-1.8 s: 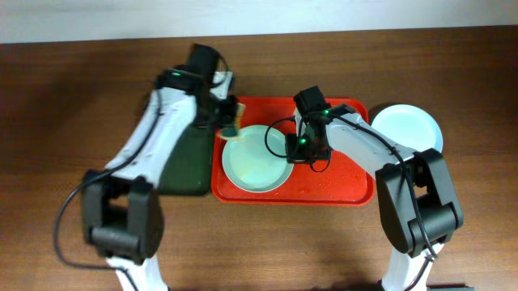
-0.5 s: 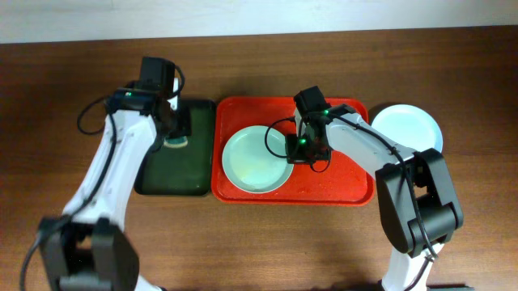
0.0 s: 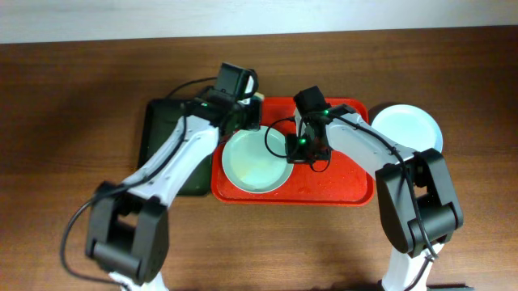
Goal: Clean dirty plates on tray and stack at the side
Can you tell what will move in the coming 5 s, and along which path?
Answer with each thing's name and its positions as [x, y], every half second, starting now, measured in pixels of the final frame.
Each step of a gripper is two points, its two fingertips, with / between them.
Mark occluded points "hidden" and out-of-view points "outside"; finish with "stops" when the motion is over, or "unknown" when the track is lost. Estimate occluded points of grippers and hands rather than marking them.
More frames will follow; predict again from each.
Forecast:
green and yellow sponge: [254, 109] [265, 119] [254, 123] [244, 131] [237, 133] [240, 136] [248, 126] [247, 118] [184, 151] [169, 162] [169, 165]
robot's left gripper: [251, 112]/[251, 112] [263, 121]/[263, 121] [251, 124]/[251, 124] [240, 134]/[240, 134] [231, 122]/[231, 122] [239, 139]/[239, 139] [244, 129]/[244, 129] [251, 111]/[251, 111] [178, 159]/[178, 159] [167, 170]/[168, 170] [132, 131]/[162, 123]

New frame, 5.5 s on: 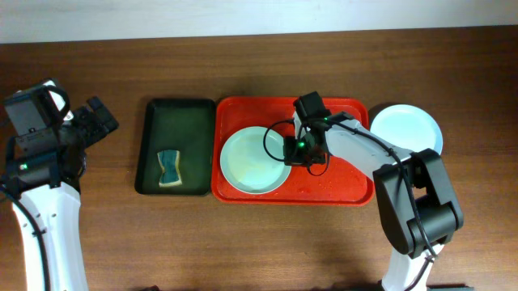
pale green plate: [256, 160] [261, 146] [230, 118] [193, 108] [177, 86] [167, 64] [180, 62] [189, 77] [241, 90] [376, 104] [411, 135]
robot's right gripper: [289, 162]/[289, 162] [310, 152]/[310, 152] [261, 119]/[261, 119] [228, 109]/[228, 109] [217, 77]/[217, 77] [207, 57]/[207, 57] [211, 57]/[211, 57] [225, 74]/[225, 74] [271, 86]/[271, 86] [433, 131]/[433, 131] [441, 155]/[441, 156]

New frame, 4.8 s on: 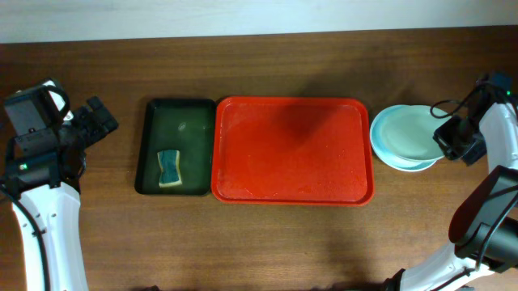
pale green plate: [415, 133] [405, 137] stops
robot's right gripper: [447, 154]/[447, 154] [427, 147]/[453, 168] [401, 140]/[431, 148] [319, 128]/[354, 123] [314, 130]/[349, 123] [315, 125]/[351, 119] [354, 95]/[406, 86] [439, 185]/[509, 176] [423, 193]/[485, 189] [394, 164]/[447, 160] [365, 175]/[407, 173]

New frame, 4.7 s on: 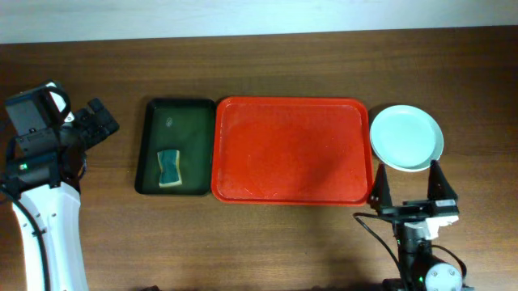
robot's left gripper: [64, 136]/[105, 112] [64, 136]/[105, 112] [64, 136]/[105, 112] [64, 136]/[105, 112] [61, 135]/[102, 111] [88, 196]/[127, 172] [114, 193]/[152, 178] [125, 195]/[163, 183] [121, 190]/[162, 180] [129, 186]/[172, 182] [129, 186]/[172, 182]
robot's right gripper: [382, 164]/[431, 160] [365, 175]/[406, 173] stops

